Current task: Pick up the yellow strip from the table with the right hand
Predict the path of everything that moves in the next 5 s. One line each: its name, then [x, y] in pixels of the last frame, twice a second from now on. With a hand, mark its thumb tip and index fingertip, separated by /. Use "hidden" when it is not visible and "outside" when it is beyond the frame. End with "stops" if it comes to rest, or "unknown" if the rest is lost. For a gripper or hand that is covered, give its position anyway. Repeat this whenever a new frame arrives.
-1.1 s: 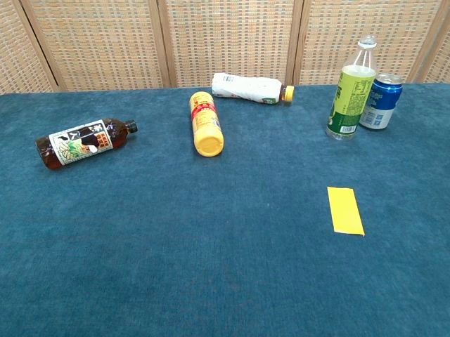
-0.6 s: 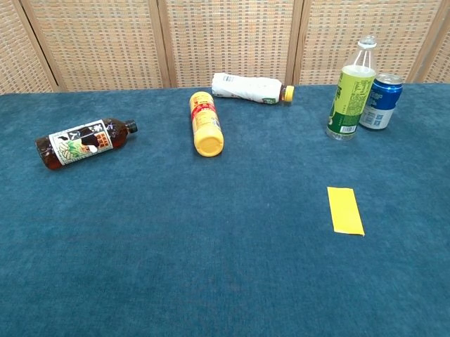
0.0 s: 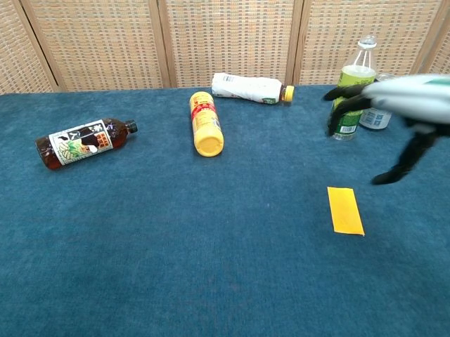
right robot hand: [373, 182]/[330, 134] [331, 221]/[299, 184] [336, 234]/[307, 199] [349, 229]/[322, 196] [365, 213]/[340, 182] [364, 233]/[339, 201] [354, 232]/[331, 202] [354, 231]/[337, 207] [354, 229]/[343, 213] [350, 225]/[345, 216] [345, 221]/[342, 215]

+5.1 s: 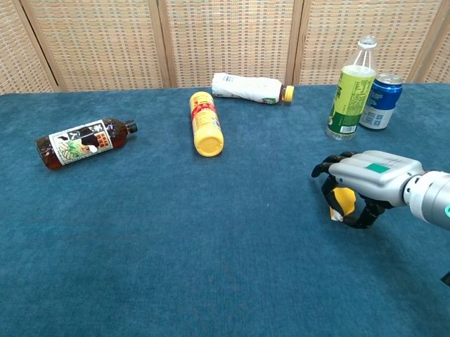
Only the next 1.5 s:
yellow strip: [342, 203] [340, 172] [313, 150] [266, 173]
right robot hand: [344, 220]/[341, 214] [338, 178]/[336, 172] [314, 146]/[313, 140] [271, 161]/[272, 154]

